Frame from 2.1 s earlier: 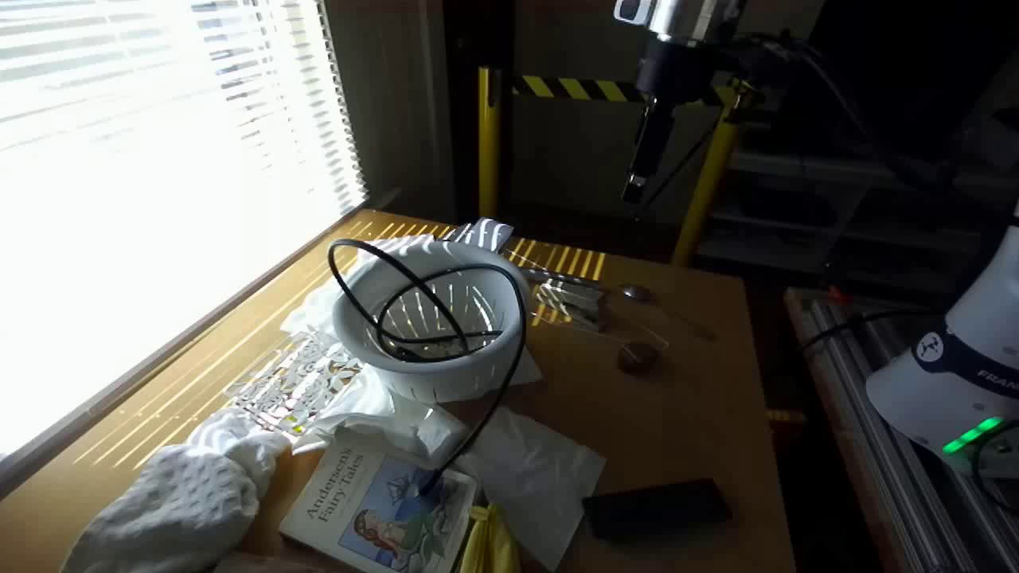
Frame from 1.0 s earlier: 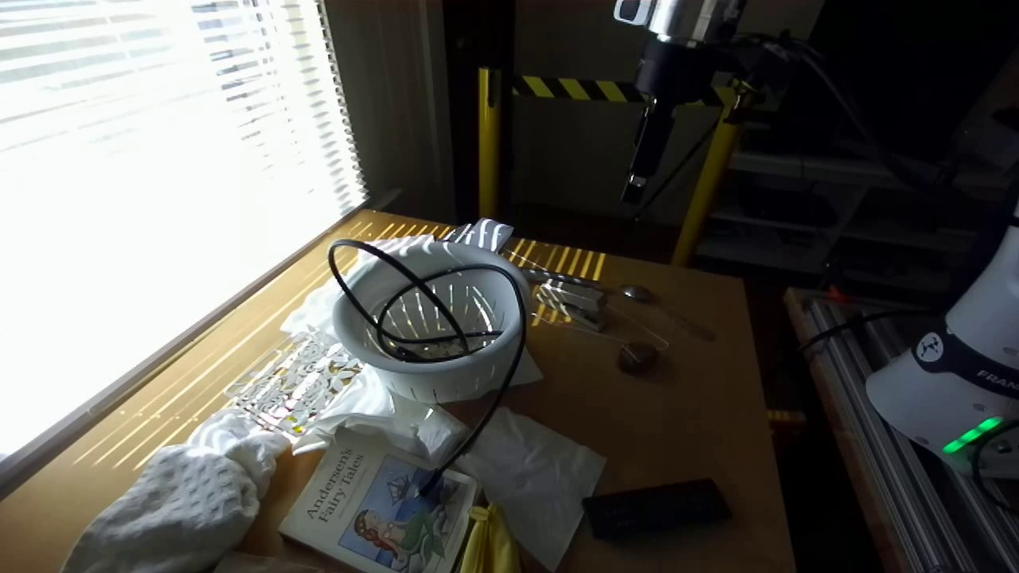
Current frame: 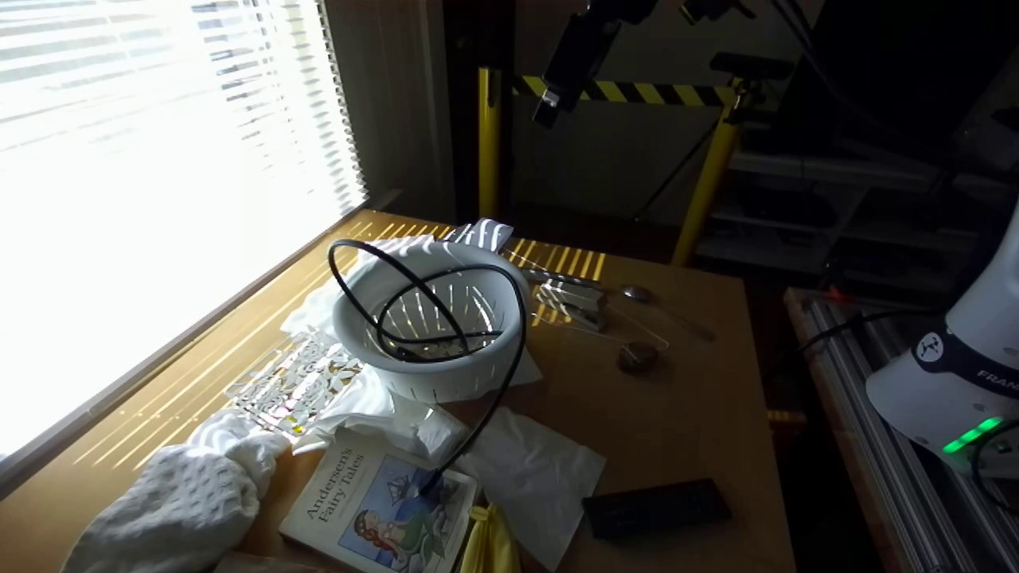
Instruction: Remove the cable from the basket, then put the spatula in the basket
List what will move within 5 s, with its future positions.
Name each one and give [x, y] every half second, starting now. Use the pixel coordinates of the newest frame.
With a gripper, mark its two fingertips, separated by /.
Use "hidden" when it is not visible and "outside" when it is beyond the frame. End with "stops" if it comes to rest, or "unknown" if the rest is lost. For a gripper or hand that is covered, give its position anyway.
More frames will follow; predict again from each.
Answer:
gripper: [563, 110]/[542, 125] [498, 124]/[475, 145] [490, 127]/[468, 148] [457, 131]/[440, 157] [402, 177]/[388, 211] [382, 199]/[367, 233] [379, 221]/[369, 242] [362, 226]/[361, 228] [332, 219]/[331, 219] [342, 219]/[323, 228] [363, 221]/[315, 240]

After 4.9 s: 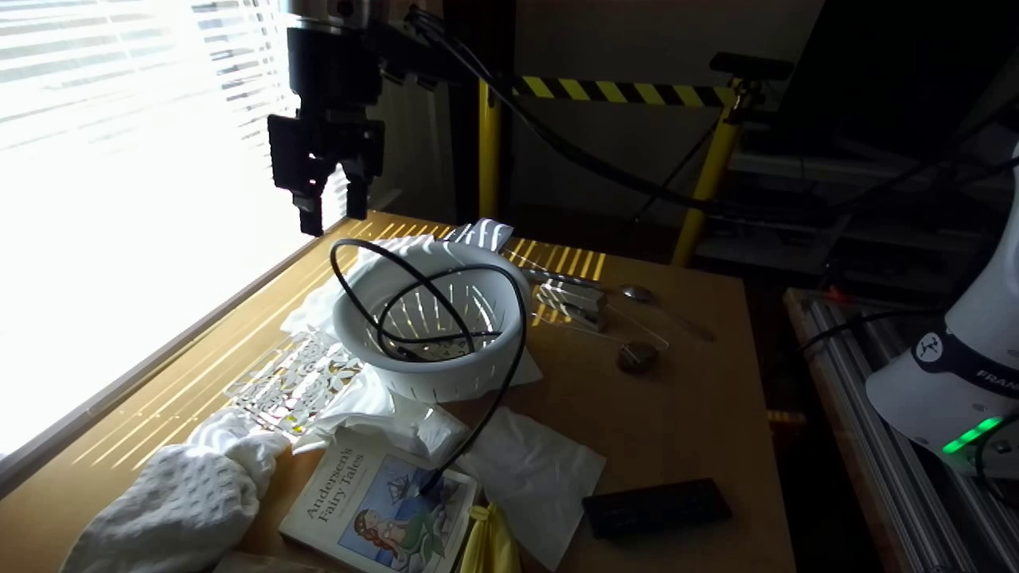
black cable: [443, 331] [443, 331] [443, 331] [434, 319] [420, 279] [420, 205] [469, 193] [536, 226] [581, 251] [599, 261] [594, 264]
gripper: [356, 218]/[316, 233] [375, 247]/[334, 267] [367, 256]/[351, 264] [359, 240]/[355, 242] [346, 146]/[341, 147] outside outside [544, 22]/[542, 26] [650, 86]/[648, 88] [671, 124]/[667, 124] [636, 142]/[632, 141]

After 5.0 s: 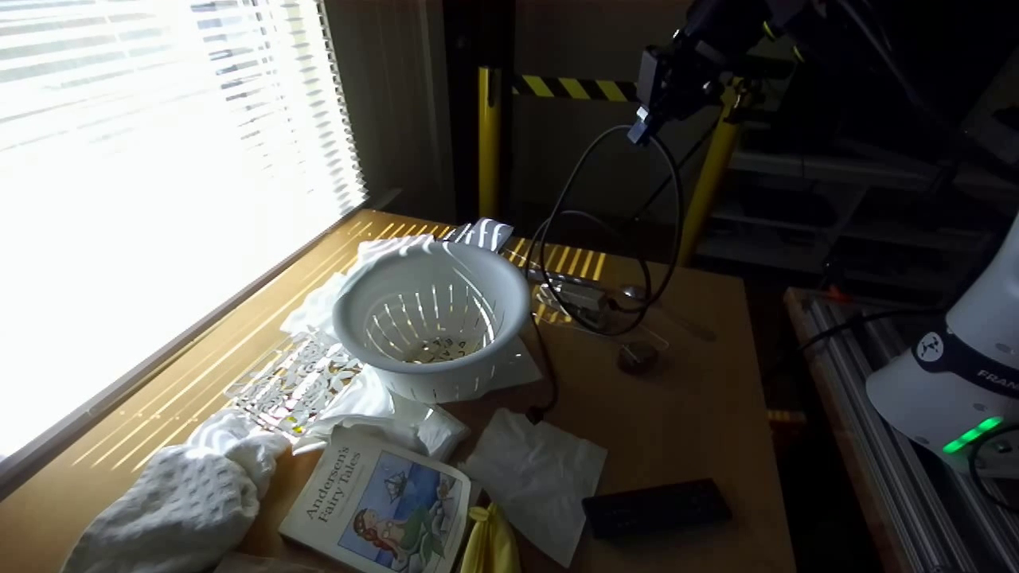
black cable: [594, 264] [581, 274] [556, 302] [539, 319] [524, 333] stops
gripper: [636, 142]/[632, 141] [619, 172]/[614, 171] [620, 221]/[603, 221] [652, 179]/[613, 189] [654, 111]/[610, 106] [654, 103]/[618, 96] [647, 131]/[617, 136] [643, 130]/[614, 136] [600, 171]/[579, 188] [571, 192]/[547, 211] [567, 197]/[546, 218]

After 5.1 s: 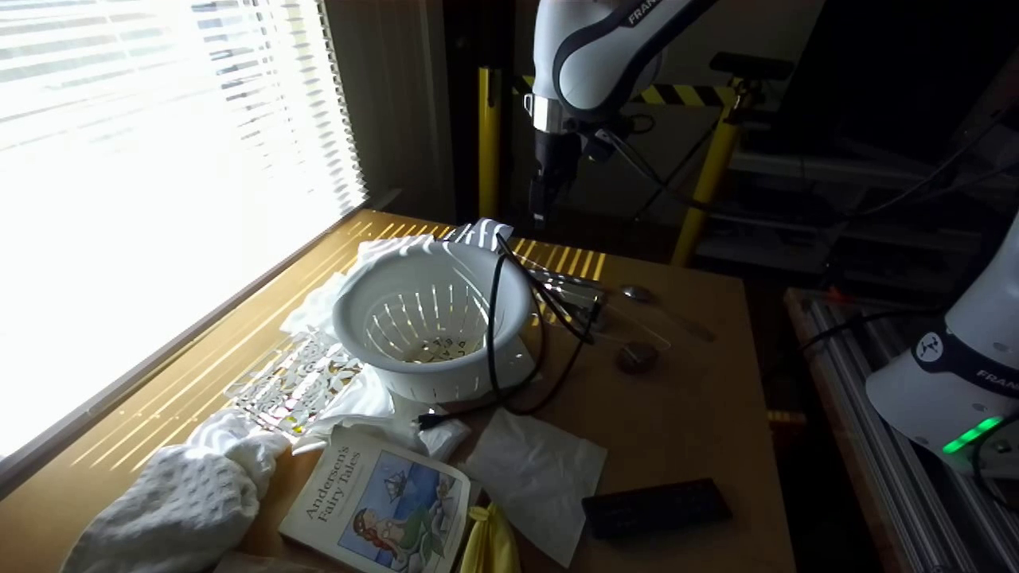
black spatula with grey handle: [519, 267] [519, 267] [519, 267] [518, 267] [513, 265] [504, 248] [471, 188] [430, 95] [371, 98] [351, 180] [386, 235]
gripper: [561, 206]/[543, 228] [544, 231]/[531, 254] [529, 251]/[519, 275] [524, 262]/[518, 281] [522, 270]/[520, 276] [518, 253]/[516, 259] [489, 200]/[485, 205] [441, 111]/[433, 115] [376, 109]/[369, 114] [388, 208]/[384, 214] [405, 244]/[402, 251]

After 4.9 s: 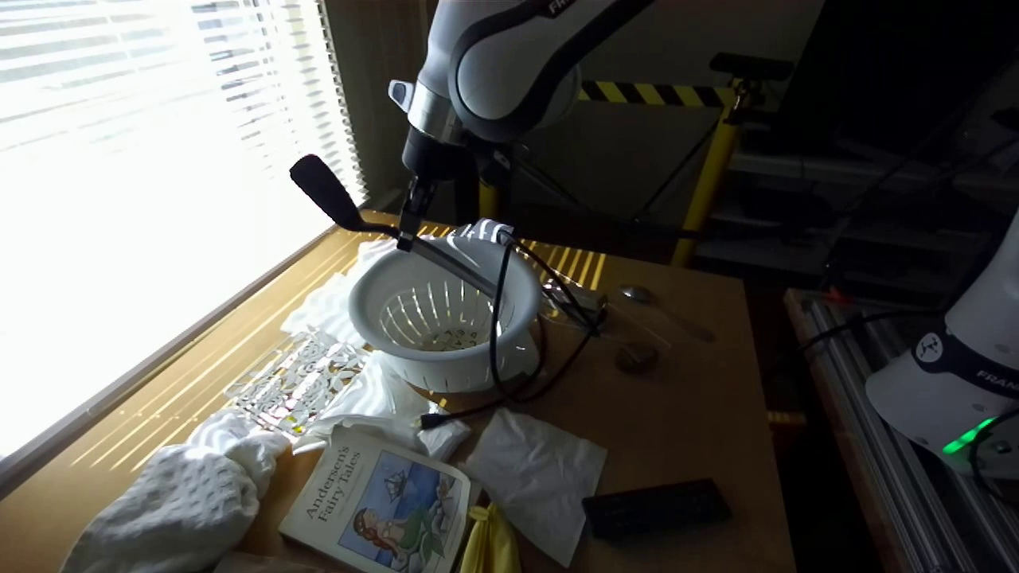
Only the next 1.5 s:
black spatula with grey handle: [388, 231] [377, 262] [379, 293] [380, 310]
gripper: [407, 241]/[404, 248] [396, 271]/[395, 279] [407, 272]/[408, 298] [443, 219]/[448, 257]

